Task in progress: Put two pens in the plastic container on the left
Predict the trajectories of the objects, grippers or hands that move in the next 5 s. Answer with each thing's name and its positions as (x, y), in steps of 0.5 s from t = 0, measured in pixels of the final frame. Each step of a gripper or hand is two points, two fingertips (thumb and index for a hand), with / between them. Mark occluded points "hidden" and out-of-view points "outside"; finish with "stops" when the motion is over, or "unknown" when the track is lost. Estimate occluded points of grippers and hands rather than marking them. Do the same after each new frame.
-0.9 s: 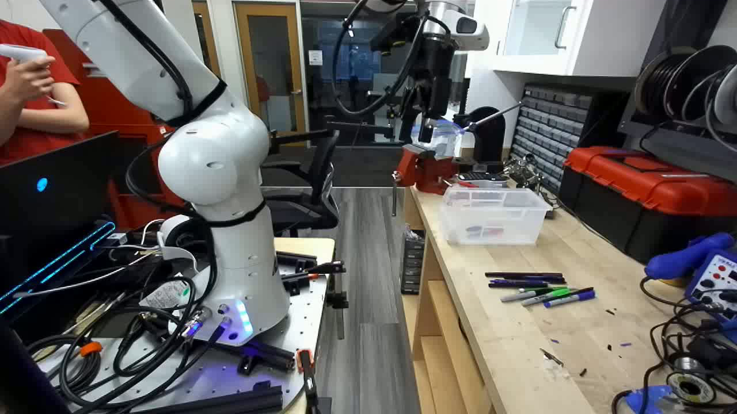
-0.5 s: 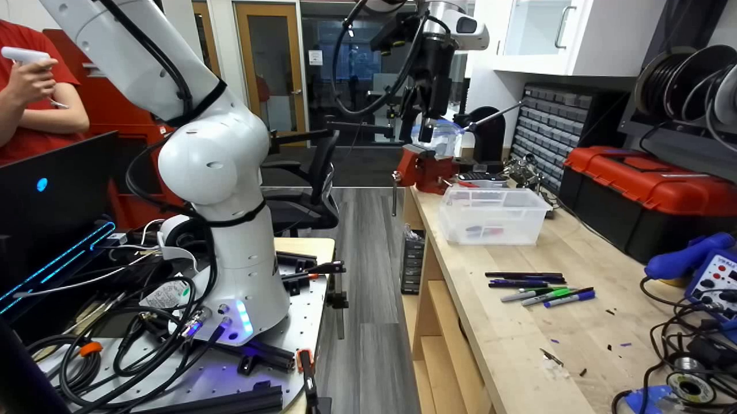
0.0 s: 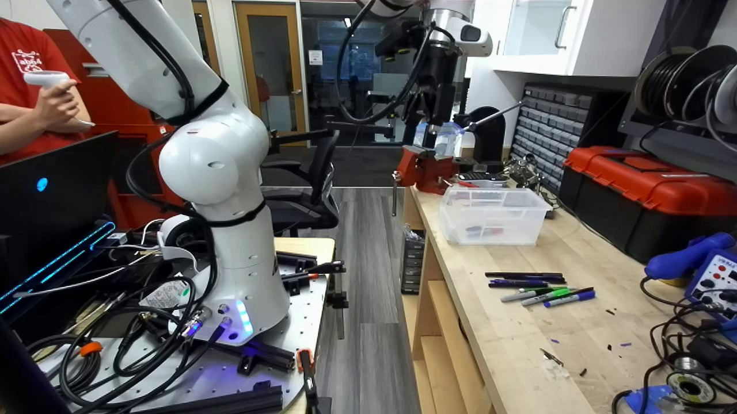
hand on the right: (55, 83)/(77, 80) (77, 111)/(98, 109) (73, 93)/(94, 90) (47, 77)/(75, 77) (35, 78)/(65, 78) (47, 97)/(73, 92) (54, 110)/(80, 105) (52, 120)/(81, 114) (49, 127)/(78, 121) (46, 134)/(75, 128) (44, 142)/(73, 135)
gripper: (429, 147)/(409, 145) (446, 180)/(428, 171) (468, 200)/(457, 189) (474, 202)/(463, 190) (478, 205)/(468, 193) (496, 224)/(489, 209) (515, 250)/(510, 233) (524, 265)/(518, 247) (524, 272)/(516, 254) (524, 276)/(514, 258) (519, 281)/(510, 264)

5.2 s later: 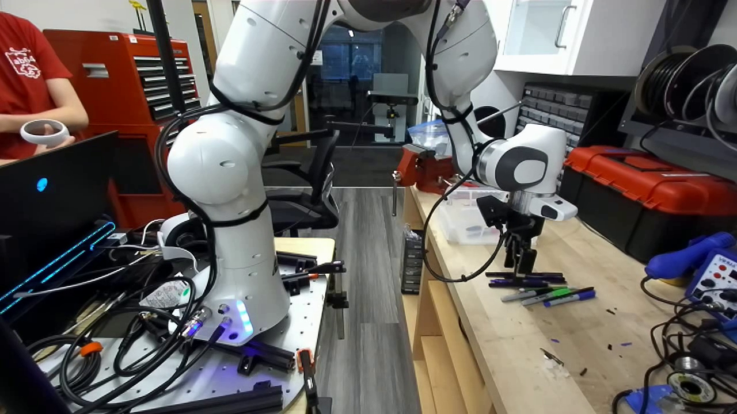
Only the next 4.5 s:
blue pen: (518, 284) (518, 283) (522, 278) (530, 247) (538, 216) (534, 190) (505, 173) (487, 177) (480, 209) (477, 238)
long dark pen: (524, 275) (526, 275) (534, 273) (541, 242) (548, 211) (543, 185) (514, 169) (496, 175) (488, 204) (485, 228)
black pen with label: (537, 281) (539, 281) (554, 281) stops
hand on the right: (43, 145)/(73, 138) (38, 140)/(67, 135) (32, 125)/(59, 118) (41, 98)/(67, 92) (50, 71)/(74, 65) (64, 57)/(88, 51) (89, 68)/(112, 62) (107, 91)/(131, 85) (106, 87)/(132, 80) (99, 75)/(128, 67)
gripper: (516, 284)/(509, 268) (512, 286)/(507, 275) (516, 282)/(514, 278) (526, 271)/(524, 268) (538, 234)/(536, 230) (529, 196)/(527, 193) (504, 178)/(502, 175) (484, 182)/(482, 179) (480, 202)/(478, 199) (491, 196)/(484, 186)

